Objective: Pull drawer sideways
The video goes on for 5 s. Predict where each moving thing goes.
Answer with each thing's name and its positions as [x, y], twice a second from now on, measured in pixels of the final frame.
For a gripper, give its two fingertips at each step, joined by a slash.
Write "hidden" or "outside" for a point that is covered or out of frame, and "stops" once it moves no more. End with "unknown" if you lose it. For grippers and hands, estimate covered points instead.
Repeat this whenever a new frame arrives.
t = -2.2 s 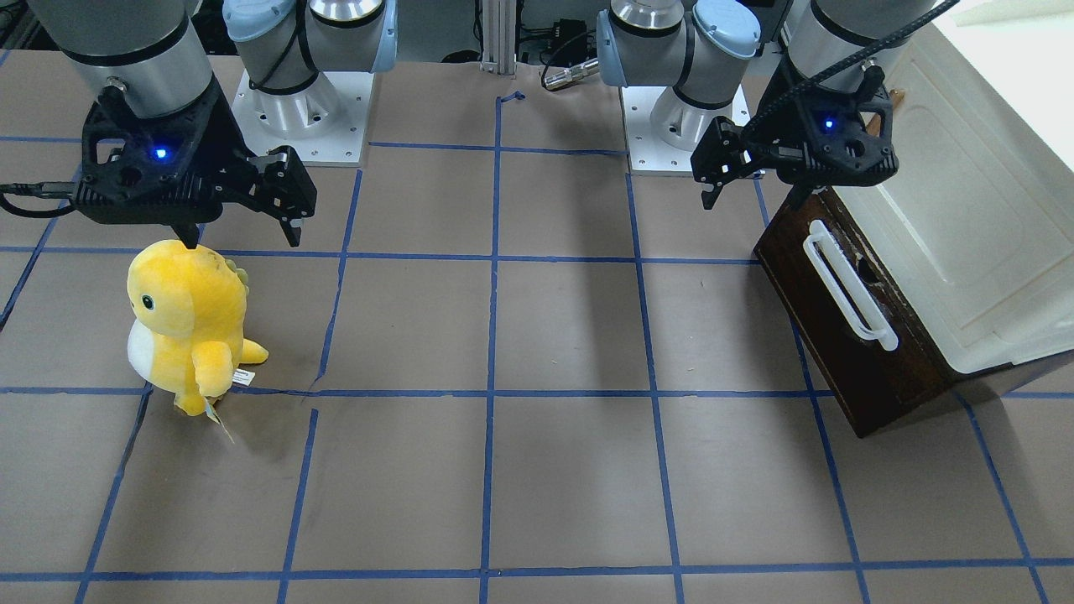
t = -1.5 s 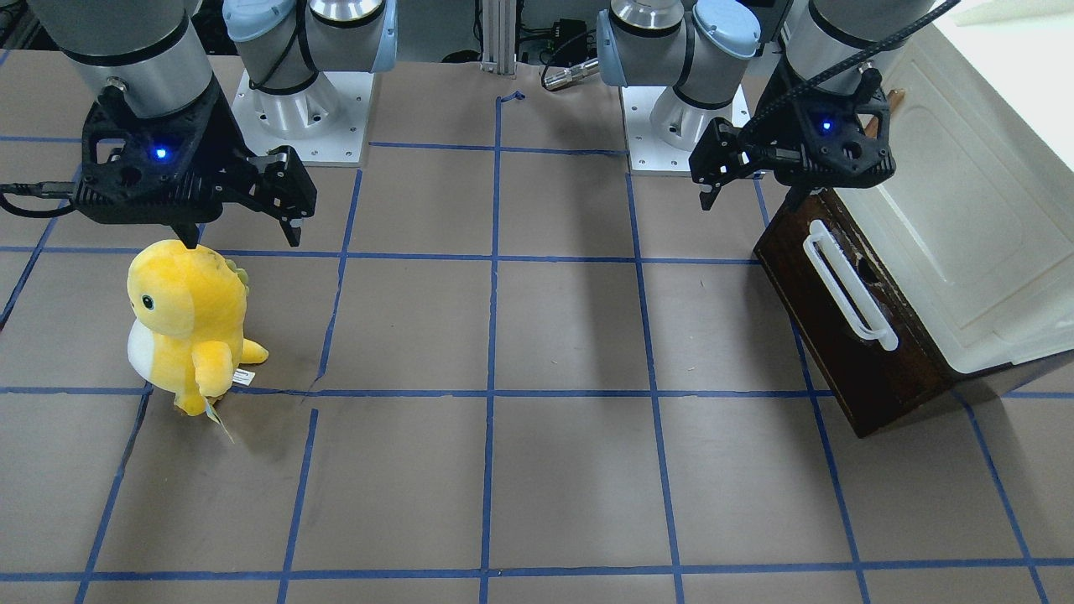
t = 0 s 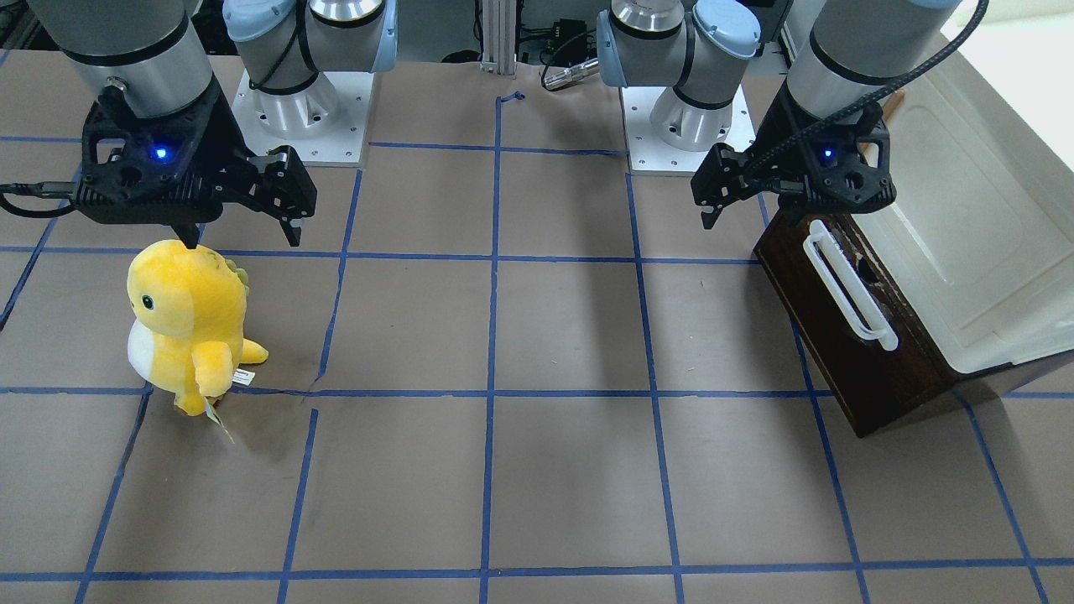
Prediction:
robot's left gripper: [784, 222]/[709, 225] [774, 231]/[701, 244] [772, 264]/[701, 286] [783, 284]/[716, 311] [806, 298]/[742, 325] [836, 306]/[773, 334] [856, 304]/[799, 333] [848, 301]/[801, 327] [843, 287]/[799, 314] stops

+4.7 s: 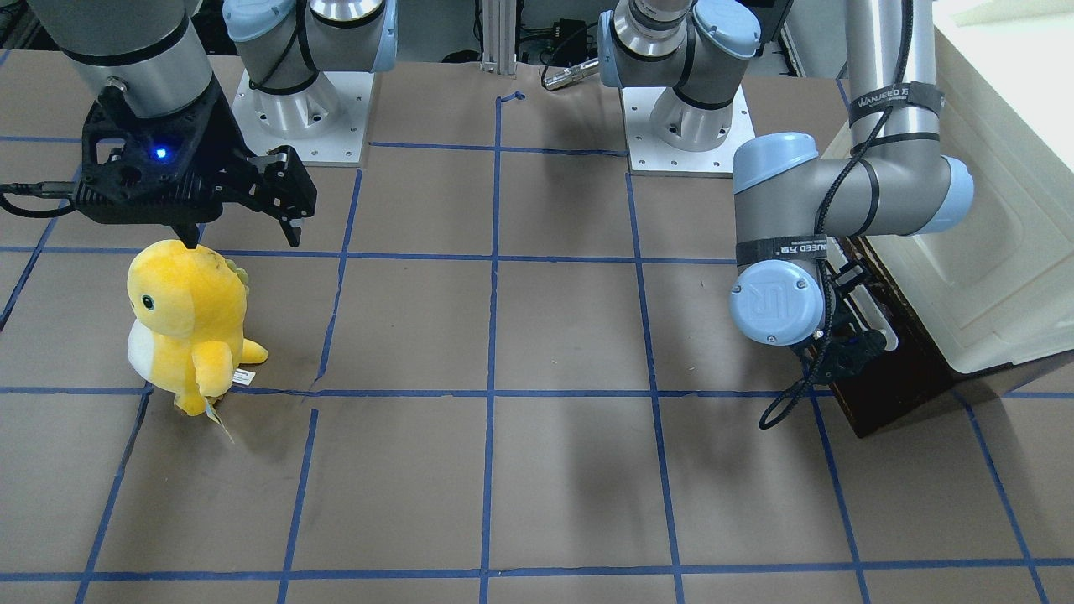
robot's left gripper: [843, 285]/[801, 313] [836, 284]/[800, 310] [836, 282]/[801, 305] [841, 278]/[800, 305] [837, 281]/[808, 301] [842, 280]/[814, 299] [850, 279]/[821, 298] [848, 283]/[820, 302] [846, 285]/[819, 303] [846, 284]/[826, 297] [840, 287]/[830, 294]

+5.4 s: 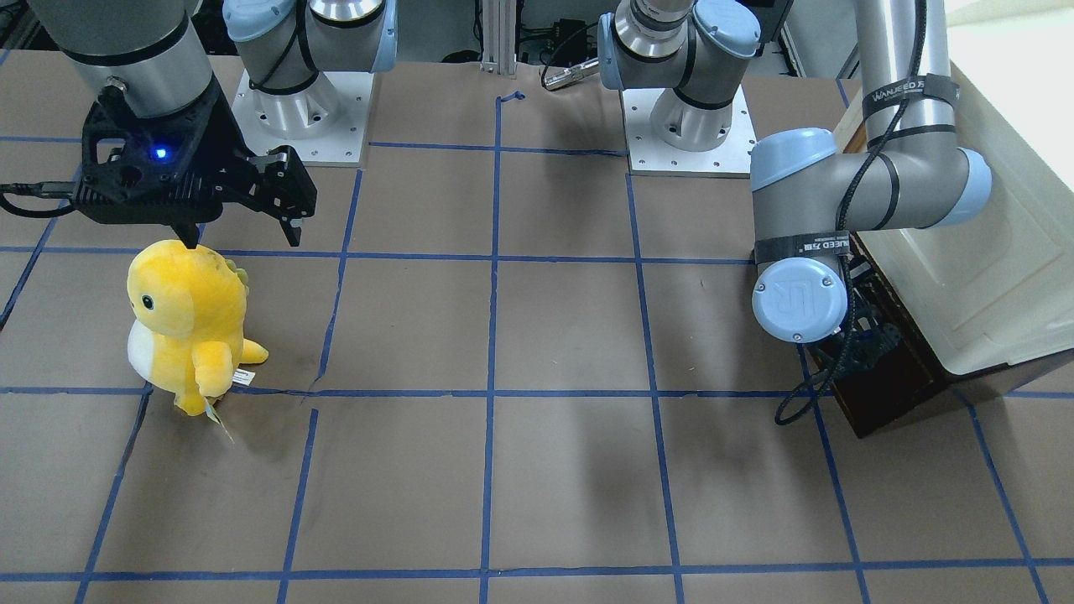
dark wooden drawer with white handle: [915, 289] [912, 289] [909, 290] [903, 292] [897, 294] [891, 295] [885, 297] [879, 298] [875, 299] stops
robot's left gripper: [831, 289]/[821, 295] [830, 288]/[820, 295] [830, 288]/[820, 295] [821, 292]/[810, 298] [814, 295]/[803, 301] [806, 298]/[796, 305] [797, 301]/[787, 308] [792, 303]/[781, 309] stops

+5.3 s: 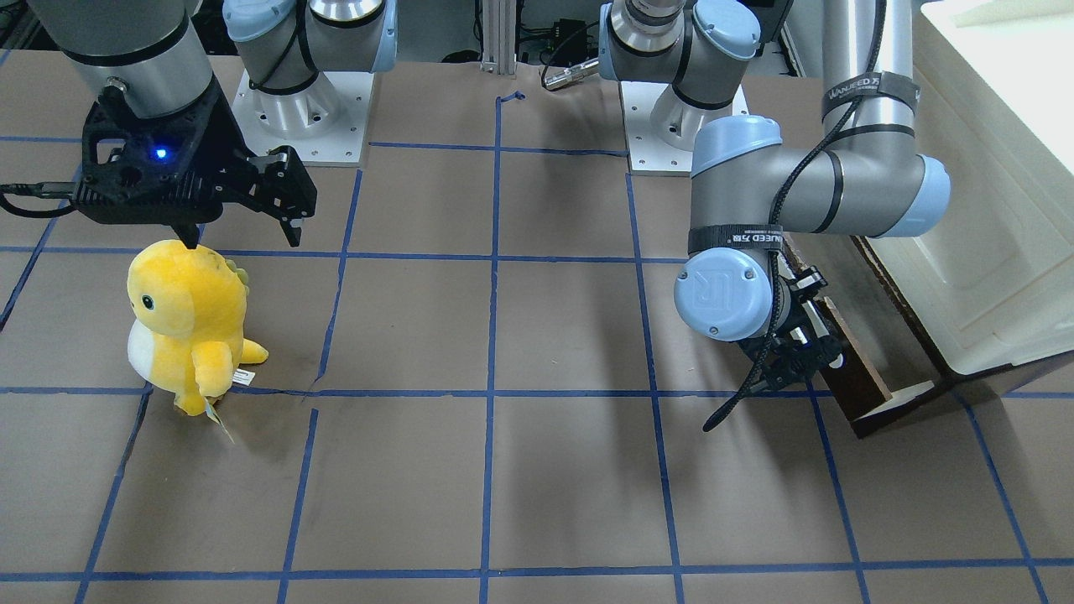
dark wooden drawer with white handle: [869, 300] [866, 301] [863, 302] [860, 302] [858, 303] [854, 304] [848, 305] [842, 306] stops
robot's left gripper: [788, 304]/[778, 310] [785, 306]/[775, 312] [781, 307]/[771, 314] [780, 302]/[770, 308] [778, 299]/[768, 304] [772, 301]/[762, 307] [762, 304]/[752, 310] [759, 305]/[748, 312] [769, 292]/[728, 317] [738, 275]/[676, 311] [742, 258]/[665, 274]

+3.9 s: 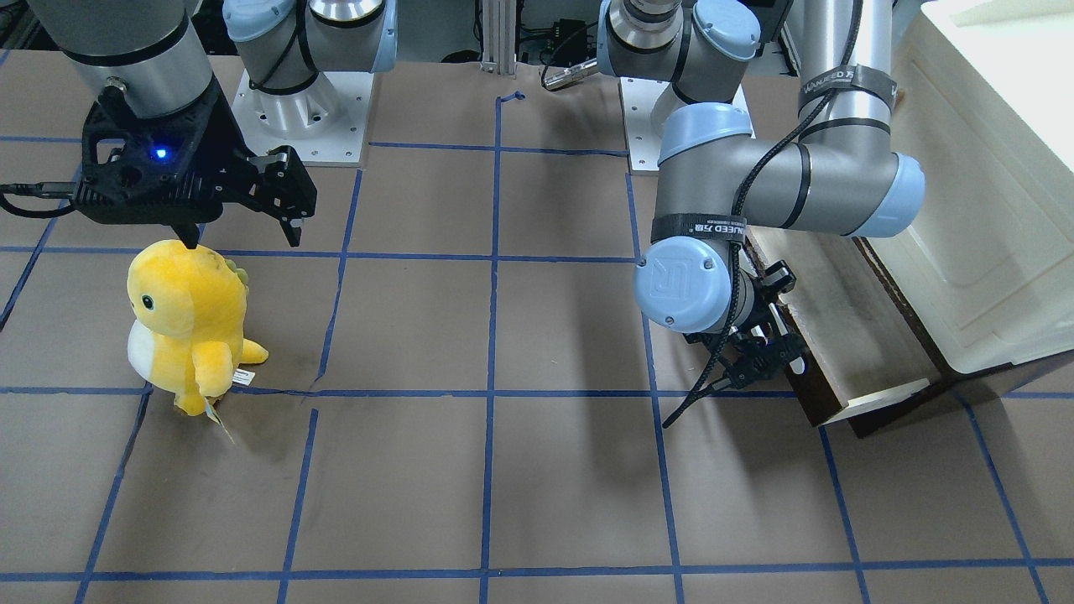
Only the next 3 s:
robot's left gripper: [769, 295]/[733, 317] [743, 276]/[683, 313] [739, 264]/[664, 284] [744, 230]/[664, 237] [769, 214]/[688, 210] [785, 210]/[705, 203] [784, 219]/[704, 212]

